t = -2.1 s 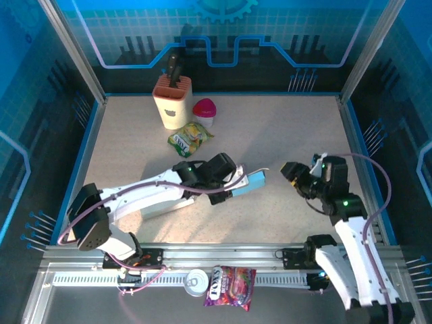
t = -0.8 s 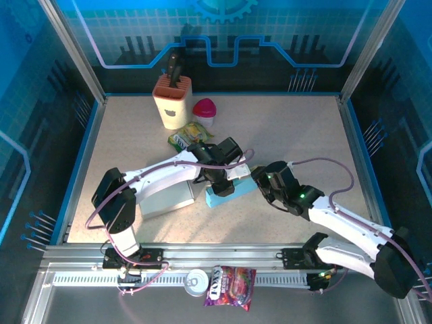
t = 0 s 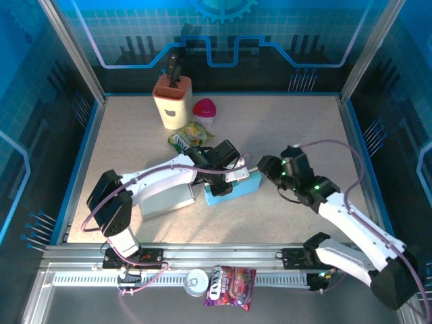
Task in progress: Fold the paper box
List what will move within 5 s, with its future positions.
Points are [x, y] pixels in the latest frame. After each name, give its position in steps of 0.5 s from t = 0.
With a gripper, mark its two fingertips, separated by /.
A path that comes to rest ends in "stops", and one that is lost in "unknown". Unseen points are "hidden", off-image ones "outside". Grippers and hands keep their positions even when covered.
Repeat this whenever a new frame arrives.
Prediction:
robot's left gripper: [225, 185]/[227, 190] [225, 185]/[226, 191] [225, 186]/[226, 192] [225, 186]/[226, 192] [224, 186]/[225, 193] [224, 186]/[226, 192] [223, 186]/[225, 193] [223, 187]/[225, 193] [223, 185]/[225, 194] [221, 179]/[225, 191] [213, 169]/[220, 180]
robot's right gripper: [261, 163]/[269, 170] [262, 161]/[269, 162] [256, 166]/[263, 166] [256, 170]/[263, 170] [256, 172]/[263, 172] [258, 173]/[262, 173] [259, 176]/[261, 175] [259, 175]/[260, 175] stops

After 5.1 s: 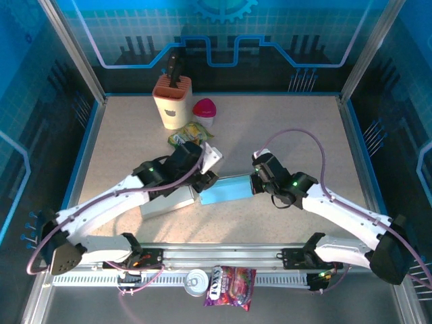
robot's left gripper: [207, 167]/[215, 176] [189, 180]/[198, 185] [193, 182]/[197, 184] [195, 181]/[198, 183] [198, 181]/[198, 181] [200, 181]/[201, 181] [199, 182]/[200, 183] [195, 182]/[196, 182] stops

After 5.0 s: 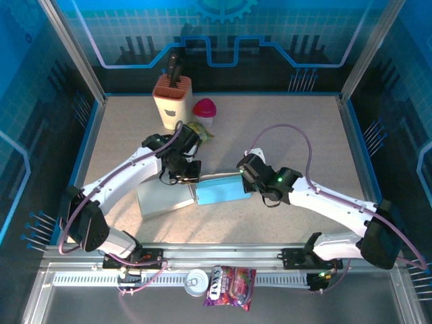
robot's right gripper: [252, 176]/[252, 176] [252, 176]/[252, 176] [252, 177]/[252, 177] [251, 179]/[253, 178] [253, 182]/[267, 188] [245, 176]/[253, 194] [238, 174]/[242, 188] stops

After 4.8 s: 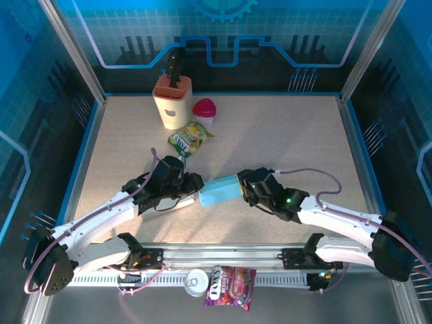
blue paper box: [225, 188] [226, 188] [226, 188] [226, 188] [227, 188] [227, 187] [227, 187] [227, 186] [234, 187] [240, 193] [240, 192]
robot's left gripper: [197, 186]/[202, 184] [198, 188]/[202, 185] [196, 190]/[202, 187] [195, 192]/[202, 190] [194, 193]/[202, 191] [199, 194]/[203, 192] [201, 192]/[203, 190] [202, 191]/[204, 190] [210, 193]/[211, 193] [217, 212]/[218, 212] [200, 192]/[210, 190]
robot's right gripper: [239, 176]/[242, 185] [239, 176]/[241, 184] [238, 176]/[240, 184] [238, 176]/[240, 184] [238, 176]/[240, 184] [238, 176]/[240, 184] [247, 172]/[251, 184] [253, 171]/[256, 180] [257, 172]/[261, 183] [255, 188]/[264, 203] [276, 168]/[291, 183]

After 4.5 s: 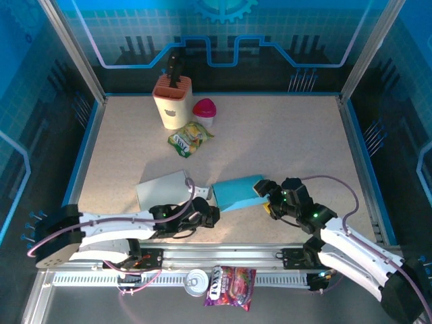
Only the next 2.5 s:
robot's left gripper: [217, 212]/[218, 212] [199, 191]/[209, 189] [139, 174]/[157, 161] [122, 174]/[145, 167] [127, 157]/[150, 153] [134, 150]/[156, 147]
robot's right gripper: [255, 188]/[264, 203] [276, 167]/[292, 183] [304, 161]/[328, 170] [291, 167]/[315, 169] [290, 159]/[313, 160] [288, 152]/[311, 153]

